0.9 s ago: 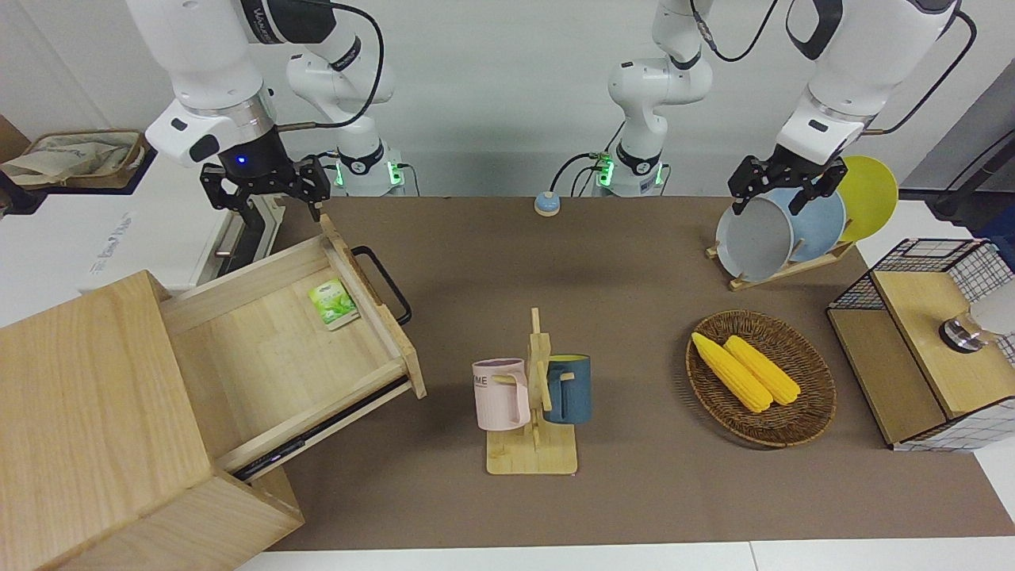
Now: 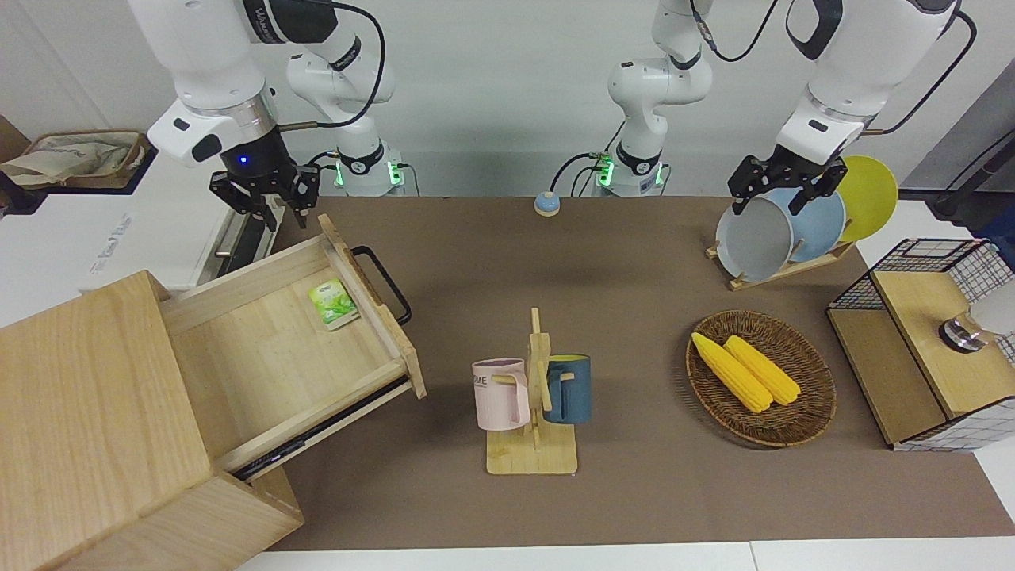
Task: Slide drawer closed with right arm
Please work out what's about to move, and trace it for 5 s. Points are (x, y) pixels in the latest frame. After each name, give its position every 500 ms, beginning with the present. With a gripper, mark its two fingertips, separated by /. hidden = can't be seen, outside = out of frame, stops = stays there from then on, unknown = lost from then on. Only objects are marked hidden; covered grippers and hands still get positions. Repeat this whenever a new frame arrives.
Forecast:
wooden drawer with black handle: (273, 354) (273, 354) (273, 354) (273, 354) (273, 354) (272, 354) (265, 358) (253, 365) (212, 385) (171, 405) (134, 424)
small green packet: (333, 303) (333, 303) (333, 303) (333, 303) (333, 303) (333, 303) (325, 307) (313, 314) (272, 334) (230, 353) (200, 368)
robot's right gripper: (279, 226)/(300, 224) (300, 224)/(301, 224) (392, 202)/(392, 202) (414, 234)/(415, 234) (418, 272)/(418, 272) (410, 290)/(411, 290) (399, 301)/(399, 301) (378, 316)/(378, 316) (344, 330)/(344, 330) (310, 343)/(310, 344) (279, 353)/(279, 354)

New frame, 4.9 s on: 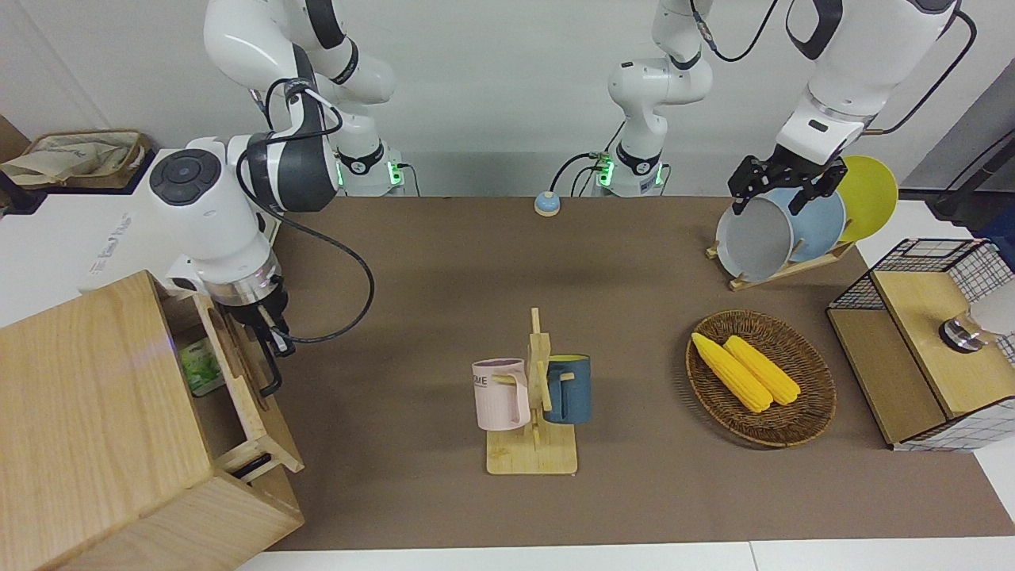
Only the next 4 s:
wooden drawer with black handle: (141, 420) (115, 433) (99, 442) stops
robot's right gripper: (287, 351)/(287, 352) (251, 359)/(251, 360) (251, 363)/(251, 363) (248, 364)/(249, 364) (253, 364)/(253, 364) (309, 329)/(309, 329) (308, 292)/(308, 292) (299, 270)/(300, 270) (289, 262)/(316, 264)

